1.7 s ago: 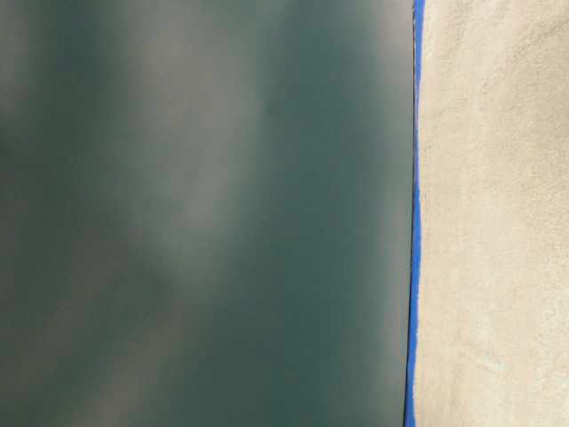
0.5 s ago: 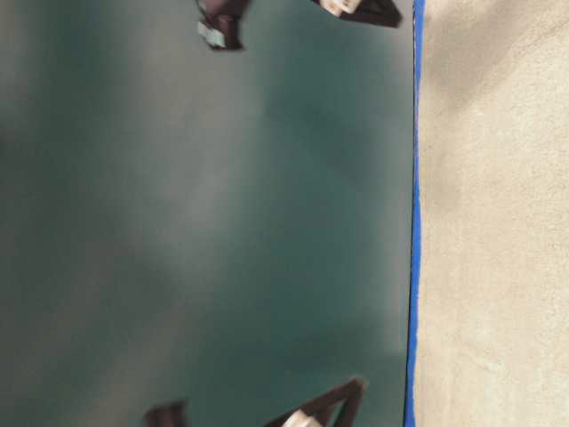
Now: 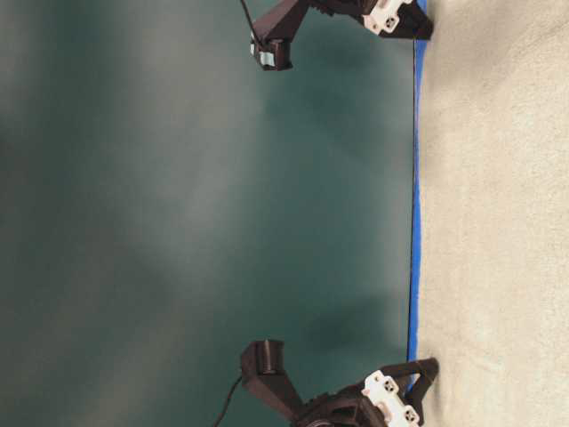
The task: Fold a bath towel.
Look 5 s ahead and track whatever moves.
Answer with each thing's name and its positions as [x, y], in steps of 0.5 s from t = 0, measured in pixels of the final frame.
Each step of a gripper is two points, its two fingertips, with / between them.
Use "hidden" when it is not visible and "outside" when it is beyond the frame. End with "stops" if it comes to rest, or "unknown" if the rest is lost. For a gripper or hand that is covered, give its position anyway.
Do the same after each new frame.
beige bath towel: [502, 213] [501, 215] [488, 214] [495, 207] [542, 193] [567, 178] [567, 178] [567, 178] [567, 180] [567, 193] [567, 213]
left gripper: [437, 366]/[432, 359] [427, 374]/[424, 369] [410, 396]/[407, 392] [393, 421]/[390, 417] outside outside outside outside outside outside outside
right gripper: [430, 36]/[432, 28] [429, 30]/[430, 24] [399, 20]/[401, 16] [357, 11]/[360, 6] outside outside outside outside outside outside outside

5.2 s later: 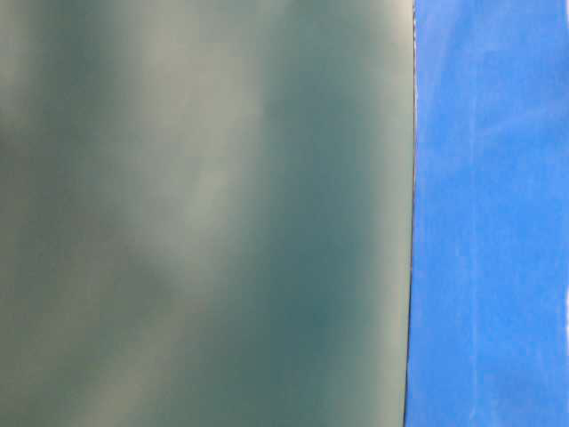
beige bath towel: [567, 213] [507, 213] [427, 209] [356, 238] [362, 230] [417, 199] [472, 168] [494, 157] [496, 160] stops
right gripper: outside outside outside [198, 70]/[201, 63] [229, 88]/[232, 80] [280, 116]/[283, 108] [330, 144]/[334, 137] [368, 130]/[371, 123] [398, 89]/[400, 81] [427, 49]/[428, 39] [429, 33]/[430, 24]

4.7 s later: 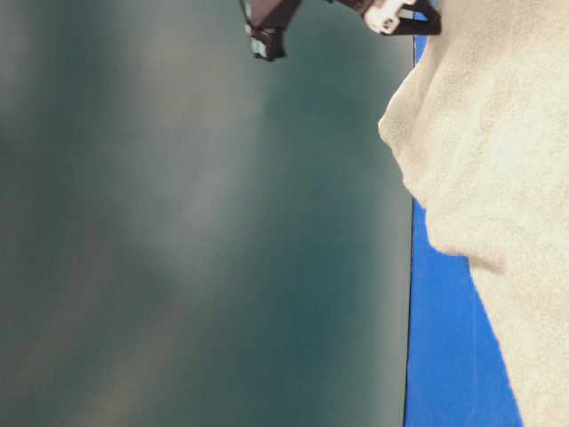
beige bath towel: [498, 165] [495, 161] [492, 157] [498, 179] [513, 219] [514, 226] [511, 222] [508, 219] [507, 218] [507, 218] [496, 217]
right gripper: [439, 32]/[440, 22] [422, 33]/[424, 24] [405, 34]/[407, 27] [434, 88]/[437, 79] [504, 182]/[507, 171] [509, 193]/[512, 181] [444, 134]/[449, 122] [379, 75]/[385, 64] [360, 55]/[368, 42] [380, 56]/[387, 44] [390, 46]/[397, 35]

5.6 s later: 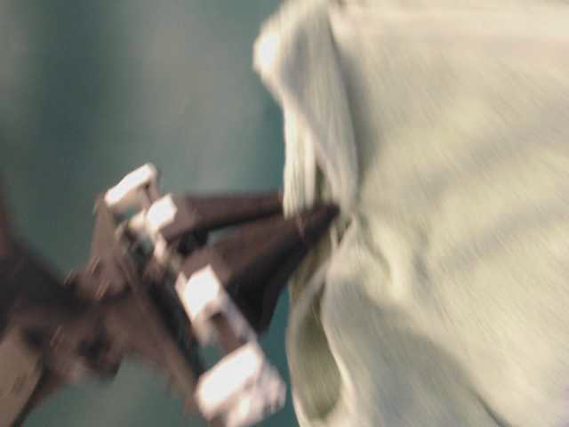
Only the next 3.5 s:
beige bath towel: [440, 209] [489, 218] stops
left gripper: [339, 209]/[307, 198] [438, 141]/[409, 130] [443, 121]/[387, 73] [261, 218]/[229, 181] [122, 294]/[107, 265] outside outside outside

